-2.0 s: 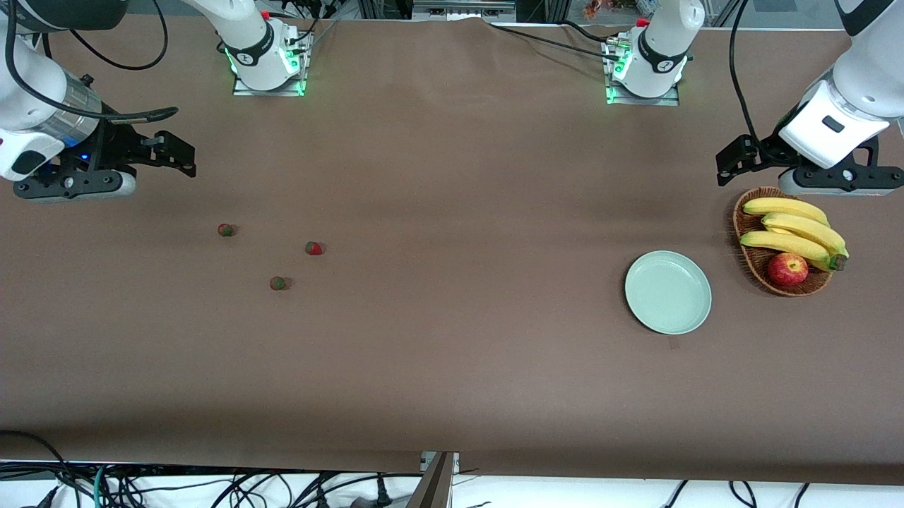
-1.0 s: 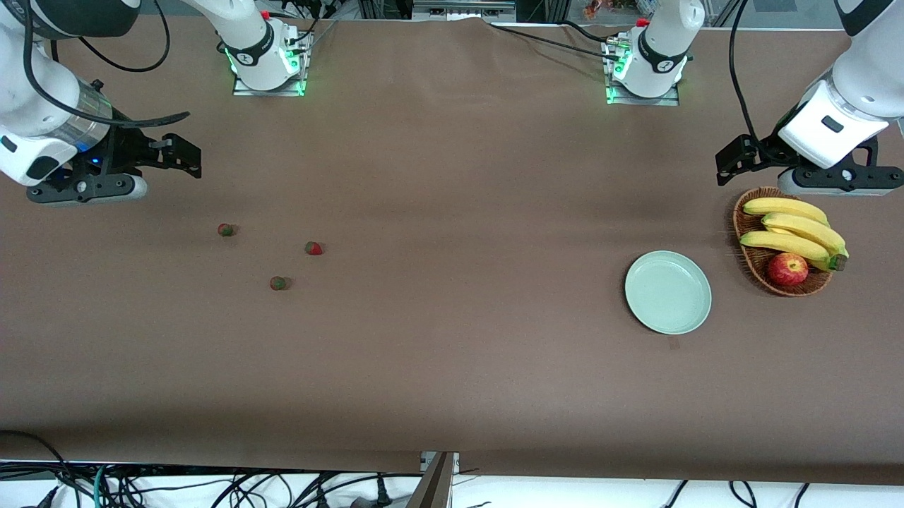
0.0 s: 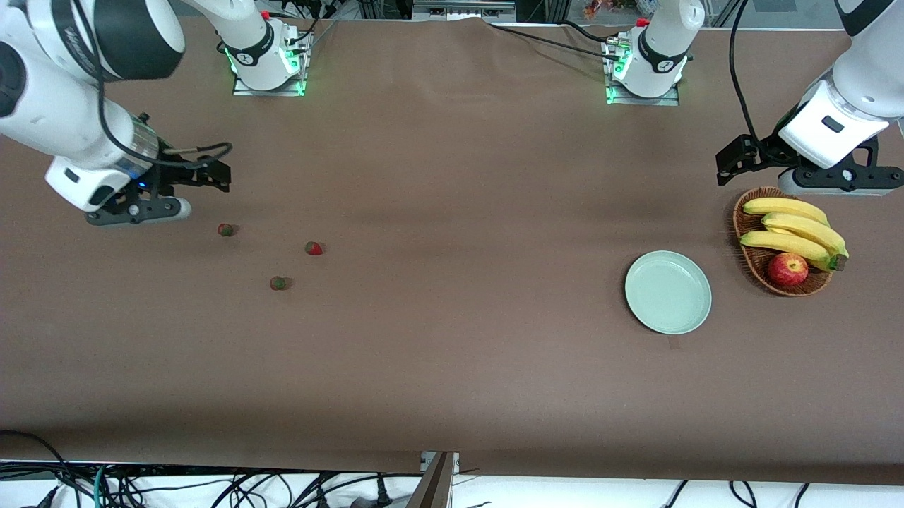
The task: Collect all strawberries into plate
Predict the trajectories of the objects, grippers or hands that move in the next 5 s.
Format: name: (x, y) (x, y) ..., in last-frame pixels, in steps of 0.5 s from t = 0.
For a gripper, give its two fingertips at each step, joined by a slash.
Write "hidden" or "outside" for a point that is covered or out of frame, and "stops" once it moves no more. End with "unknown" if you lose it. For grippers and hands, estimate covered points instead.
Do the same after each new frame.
strawberry: (280, 284) (280, 284) (280, 284) (280, 284) (280, 284) hidden (280, 284) (280, 284) (333, 278) (415, 270) (509, 248)
robot's right gripper: (174, 193)/(224, 187) (178, 189)/(229, 182) (132, 154)/(187, 146) (133, 160)/(187, 151) (232, 217)/(276, 208) (252, 271)/(292, 264) (254, 283)/(289, 278) (267, 281)/(288, 279) (284, 288)/(297, 286) (402, 271)/(416, 271) (505, 249)/(518, 251)

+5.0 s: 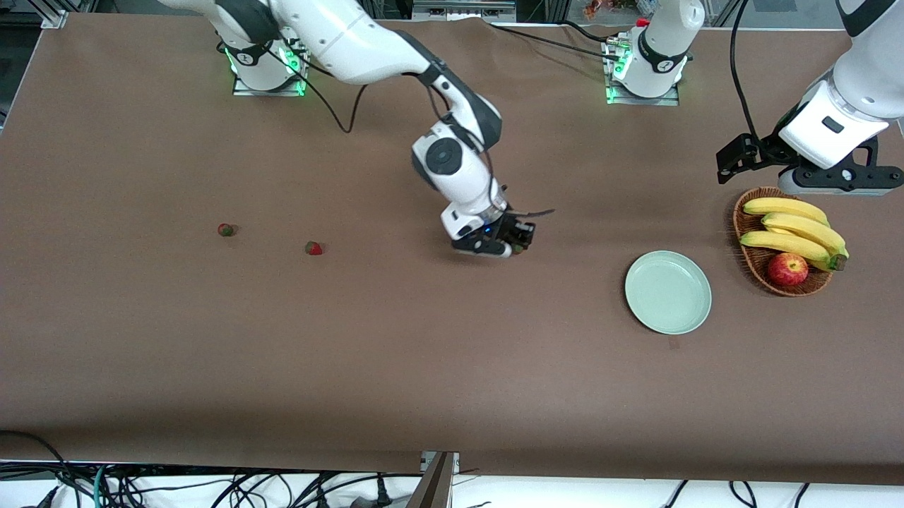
strawberry: (518, 246) (537, 263) (540, 268) (540, 270) (540, 270) (540, 270) hidden hidden hidden hidden hidden
strawberry: (314, 248) (314, 248) hidden hidden hidden (321, 249) (350, 253) (395, 252) (464, 245) (514, 239) (542, 230)
robot's left gripper: (721, 178)/(777, 179) (721, 178)/(777, 179) (722, 178)/(777, 179) (720, 178)/(776, 179) (624, 208)/(670, 216) (536, 257)/(575, 262) (526, 267)/(562, 275) (527, 267)/(546, 272) (566, 275)/(579, 279) (651, 286)/(665, 293) (652, 290)/(665, 298)
robot's right gripper: (512, 245)/(525, 247) (521, 242)/(545, 246) (437, 261)/(476, 264) (311, 278)/(349, 272) (290, 244)/(322, 239) (299, 247)/(321, 244) (314, 249)/(326, 248) (407, 240)/(420, 242) (448, 246)/(460, 249) (520, 227)/(532, 231) (465, 239)/(500, 250)

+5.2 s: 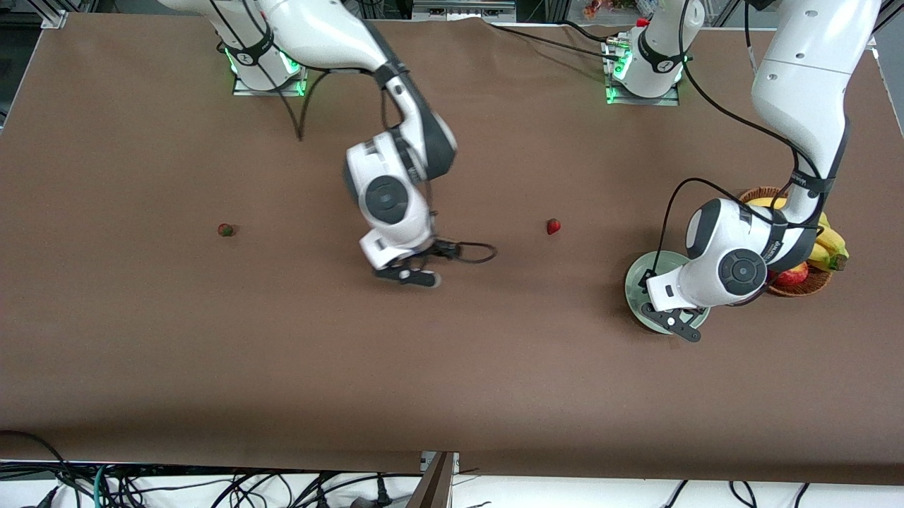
strawberry: (552, 226) hidden hidden hidden hidden hidden hidden hidden hidden (665, 268) (665, 268)
strawberry: (226, 230) (226, 230) (226, 230) (226, 230) (226, 230) (230, 232) (298, 237) (395, 244) (492, 250) (542, 245) hidden
robot's left gripper: (647, 290)/(669, 302) (604, 251)/(642, 269) (532, 224)/(570, 230) (536, 221)/(571, 230) (545, 228)/(568, 235) (562, 238)/(574, 241) (631, 255)/(643, 261) (667, 278)/(677, 285) (666, 276)/(683, 288) (659, 267)/(691, 292) (589, 241)/(627, 256)
robot's right gripper: (409, 249)/(447, 256) (271, 245)/(309, 243) (215, 225)/(251, 219) (204, 228)/(235, 222) (211, 227)/(231, 223) (220, 225)/(230, 223) (290, 247)/(300, 246) (428, 247)/(438, 248) (518, 244)/(527, 247) (505, 246)/(533, 262) (393, 234)/(434, 244)

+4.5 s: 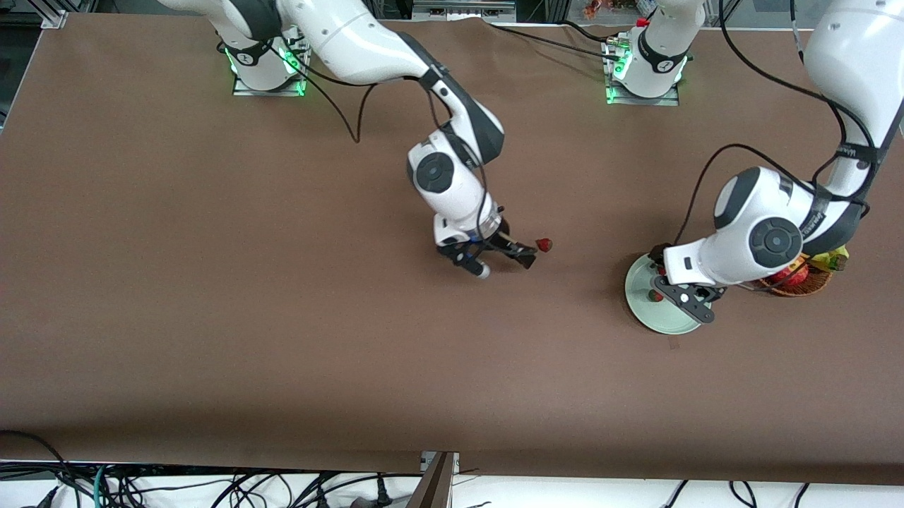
strawberry: (544, 244) hidden hidden hidden hidden hidden hidden hidden hidden (675, 292) (675, 292)
robot's left gripper: (655, 264)/(688, 289) (579, 239)/(618, 253) (531, 239)/(567, 248) (522, 238)/(557, 244) (536, 245)/(550, 247) (565, 256)/(581, 259) (628, 272)/(642, 280) (668, 283)/(682, 292) (673, 287)/(694, 304) (675, 269)/(710, 297) (716, 230)/(764, 253)
robot's right gripper: (498, 249)/(527, 265) (379, 229)/(421, 239) (248, 192)/(295, 195) (113, 155)/(165, 152) (100, 143)/(155, 138) (99, 149)/(154, 144) (112, 173)/(167, 168) (107, 185)/(163, 180) stops

